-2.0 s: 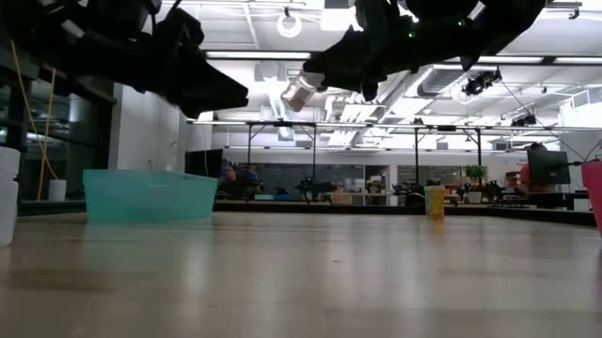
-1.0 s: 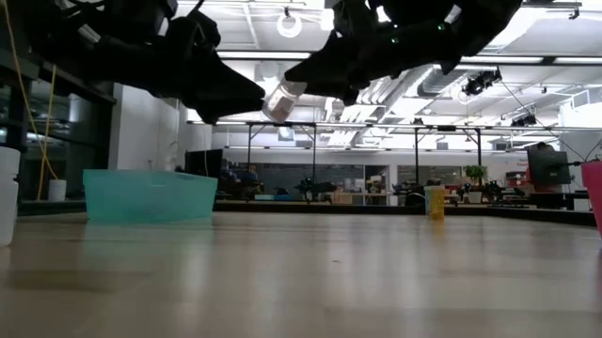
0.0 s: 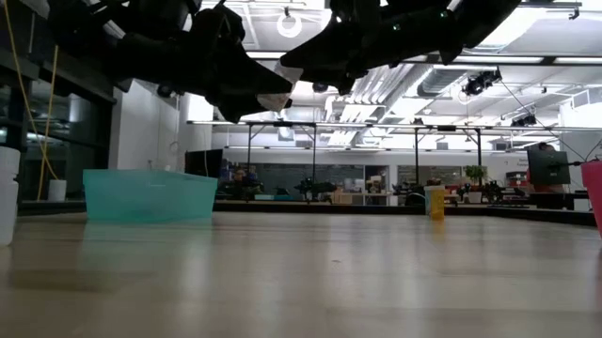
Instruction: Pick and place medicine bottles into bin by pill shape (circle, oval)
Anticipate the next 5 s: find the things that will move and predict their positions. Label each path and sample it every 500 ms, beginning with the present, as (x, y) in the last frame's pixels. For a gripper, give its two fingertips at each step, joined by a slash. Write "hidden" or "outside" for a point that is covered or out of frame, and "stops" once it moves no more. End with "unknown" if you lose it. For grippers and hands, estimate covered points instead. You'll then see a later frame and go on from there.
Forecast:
clear bottle with white cap: (280, 86) (281, 86) (252, 93) (214, 101) (169, 121) (160, 125) (149, 164) (144, 194) (147, 202) (151, 205) (155, 205)
robot's left gripper: (292, 102)/(293, 90) (292, 100)/(293, 93) (276, 105)/(278, 98) (218, 113)/(223, 109) (170, 134)/(177, 131) (163, 142)/(172, 139) (137, 189)/(148, 190) (138, 190)/(150, 192) (145, 180)/(156, 182) (214, 95)/(223, 88) (230, 33)/(230, 19)
robot's right gripper: (283, 64)/(284, 72) (283, 65)/(284, 73) (285, 50)/(289, 66) (304, 73)/(311, 83) (317, 99)/(327, 100) (375, 52)/(383, 66) (374, 52)/(382, 66) (374, 50)/(382, 65) (374, 50)/(382, 65) (374, 50)/(382, 65) (384, 83)/(400, 95)

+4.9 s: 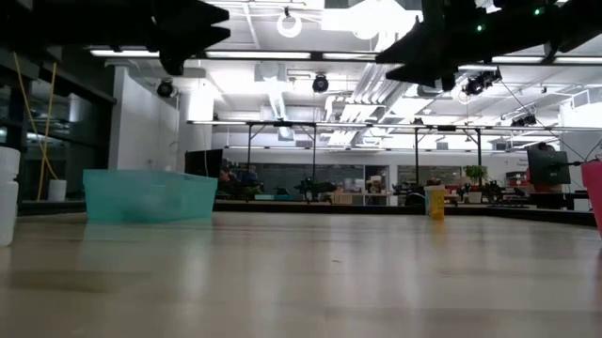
amber pill bottle: (436, 203) (436, 203) (436, 203) (436, 203) (430, 193) (389, 144) (340, 82) (374, 49) (525, 28) hidden hidden
robot's left gripper: (230, 31)/(230, 17) (231, 36)/(231, 21) (231, 36)/(231, 21) (231, 36)/(231, 21) (231, 36)/(231, 21) (231, 43)/(231, 29) (231, 45)/(231, 31) (231, 49)/(231, 36) stops
robot's right gripper: (376, 62)/(386, 76) (432, 151)/(457, 153) (426, 186)/(451, 186) (422, 192)/(443, 192) (426, 191)/(435, 191) (363, 121)/(369, 124) (338, 71)/(340, 78) (344, 21)/(343, 31) (566, 15)/(553, 37) outside outside

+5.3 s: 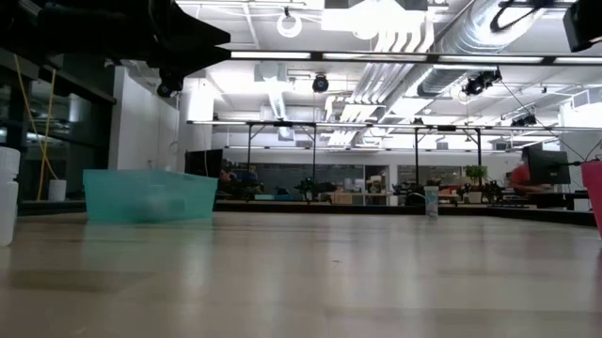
slim translucent bluish bottle: (432, 201) (432, 201) (432, 201) (432, 201) (432, 201) (432, 201) (432, 201) (432, 201) (431, 199) (417, 180) (360, 119)
robot's right gripper: outside (527, 68)/(526, 74) (398, 86)/(401, 97) (367, 67)/(371, 78) (406, 129)/(424, 133) (417, 171)/(436, 173) (416, 183)/(439, 183) (417, 192)/(441, 193) (422, 192)/(436, 193) (413, 171)/(422, 171) (354, 94)/(360, 101)

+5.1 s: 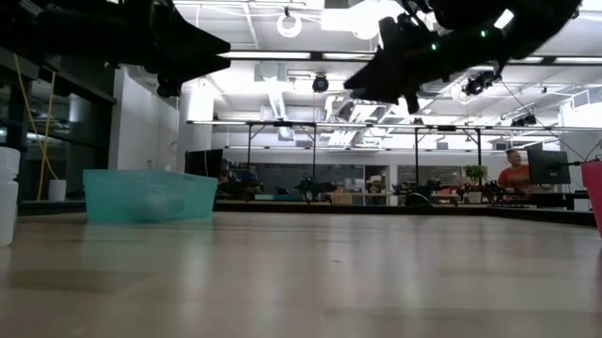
slim translucent bluish bottle: (349, 107) (298, 94) (291, 82) (284, 70) (280, 63) (280, 62) (280, 63) (280, 63) (249, 66) (218, 72) (178, 116)
robot's left gripper: (231, 62)/(231, 50) (265, 85)/(267, 75) (273, 88)/(273, 75) (277, 76)/(276, 58) (299, 81)/(299, 64) (301, 78)/(301, 66) (301, 77)/(301, 71) (300, 78)/(301, 71) (292, 89)/(293, 84) (230, 85)/(232, 80) (179, 143)/(184, 141)
robot's right gripper: (345, 87)/(350, 94) (291, 72)/(295, 78) (283, 59)/(286, 66) (277, 44)/(280, 52) (275, 37)/(277, 46) (275, 38)/(278, 47) (275, 39)/(278, 47) (275, 38)/(278, 48) (274, 21)/(285, 37) (340, 46)/(355, 54) (371, 59)/(382, 74)

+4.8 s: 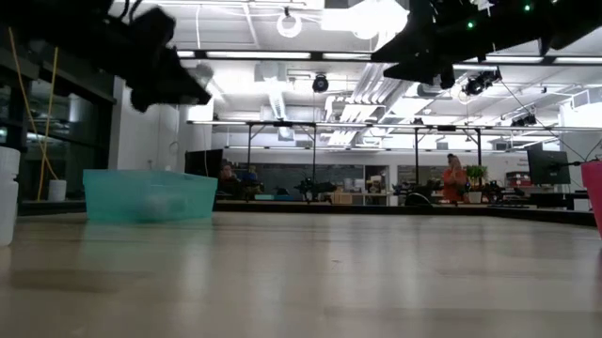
slim translucent bluish bottle: (196, 84) (150, 164) (148, 182) (152, 202) (153, 208) stops
robot's left gripper: (208, 102)/(211, 98) (151, 178)/(158, 176) (151, 187)/(159, 187) (174, 163)/(185, 161) (229, 26)/(228, 14) (229, 30)/(227, 19) (227, 63)/(230, 52) (97, 50)/(75, 14) (76, 125)/(14, 102) (52, 160)/(9, 147) (24, 200)/outside
robot's right gripper: (371, 59)/(384, 72) (371, 59)/(382, 75) (371, 59)/(382, 75) (371, 59)/(382, 75) (367, 40)/(371, 61) stops

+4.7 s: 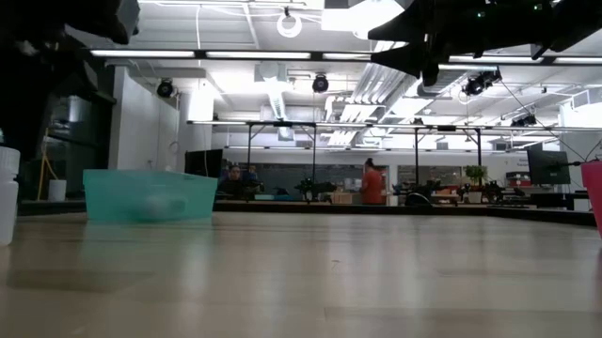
white medicine bottle: (4, 197) (4, 197) (3, 197) (6, 192) (233, 79) (310, 65) (307, 47) (307, 48) (306, 50) (312, 52) (337, 64)
robot's left gripper: (42, 163)/outside (39, 187)/outside (34, 177)/outside (41, 171)/(14, 167) (247, 62)/(247, 57) (295, 60)/(299, 51) (294, 47)/(295, 36) (294, 48)/(295, 38) (294, 49)/(295, 38) (293, 50)/(295, 37) (266, 47)/(268, 31)
robot's right gripper: (367, 37)/(371, 58) (367, 37)/(371, 58) (367, 37)/(371, 58) (367, 37)/(371, 58) (368, 42)/(371, 62) (369, 50)/(369, 67) (355, 52)/(353, 66) (320, 45)/(317, 61) (317, 43)/(315, 58) (317, 48)/(315, 57) (354, 60)/(352, 66)

